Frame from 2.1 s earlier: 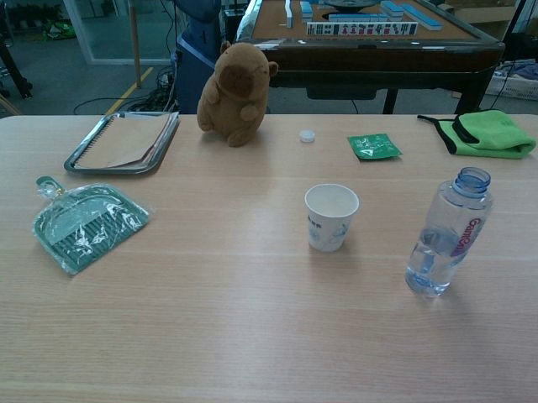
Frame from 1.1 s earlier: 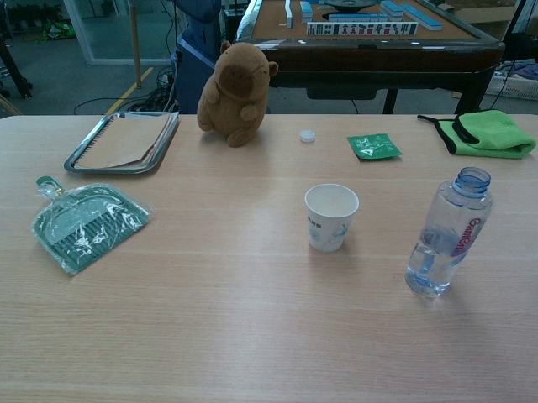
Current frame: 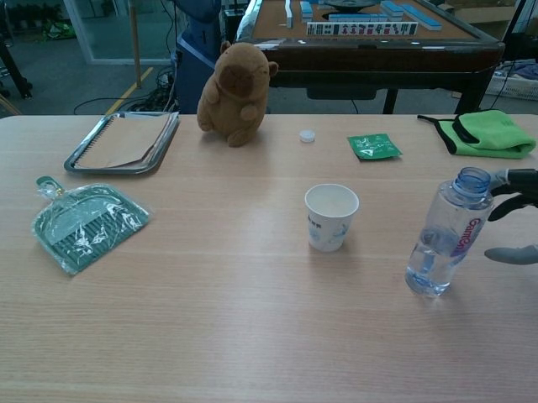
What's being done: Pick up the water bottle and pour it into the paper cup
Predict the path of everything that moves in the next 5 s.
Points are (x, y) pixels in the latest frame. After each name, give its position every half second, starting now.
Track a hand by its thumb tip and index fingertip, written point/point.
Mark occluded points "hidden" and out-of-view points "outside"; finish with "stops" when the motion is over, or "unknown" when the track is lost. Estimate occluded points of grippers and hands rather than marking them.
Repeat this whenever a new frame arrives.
clear plastic water bottle: (448, 233) (448, 233) (446, 233) (444, 232) (443, 231) (442, 228) (443, 223) (455, 203) (473, 172) (459, 167) (437, 170)
right robot hand: (485, 254)/(462, 192) (468, 258)/(444, 200) (454, 261)/(432, 207) (446, 265)/(423, 212) (436, 269)/(415, 220) (430, 267)/(413, 225) (427, 261)/(416, 226) (440, 243)/(427, 209) (465, 210)/(449, 178) (460, 201)/(444, 167) (444, 203)/(427, 164)

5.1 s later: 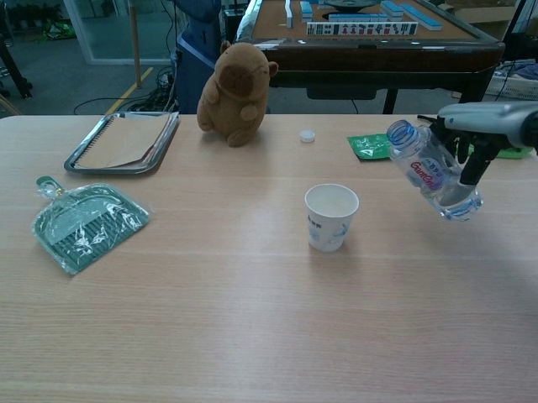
clear plastic water bottle: (433, 171) (417, 176) (421, 179) (432, 181) (431, 176) (437, 171) (441, 168) (436, 168) (426, 173) (405, 186) (410, 177)
right robot hand: (440, 203)/(423, 164) (430, 206)/(411, 164) (439, 207)/(420, 164) (451, 206)/(428, 171) (452, 201)/(429, 168) (459, 195)/(435, 163) (464, 191)/(439, 161) (459, 190)/(435, 160) (447, 196)/(425, 166) (424, 212)/(403, 179) (421, 208)/(403, 170)

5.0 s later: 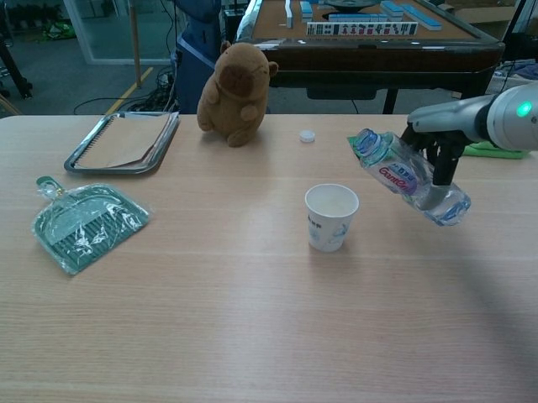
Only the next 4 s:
clear plastic water bottle: (410, 177) (431, 173) (441, 176) (441, 184) (440, 187) (440, 192) (445, 194) stops
right robot hand: (421, 208)/(403, 170) (439, 206)/(421, 167) (439, 211)/(425, 174) (430, 218)/(420, 184) (426, 222)/(417, 191) (422, 226)/(417, 196) (436, 230)/(421, 184) (478, 222)/(446, 154) (523, 215)/(479, 138)

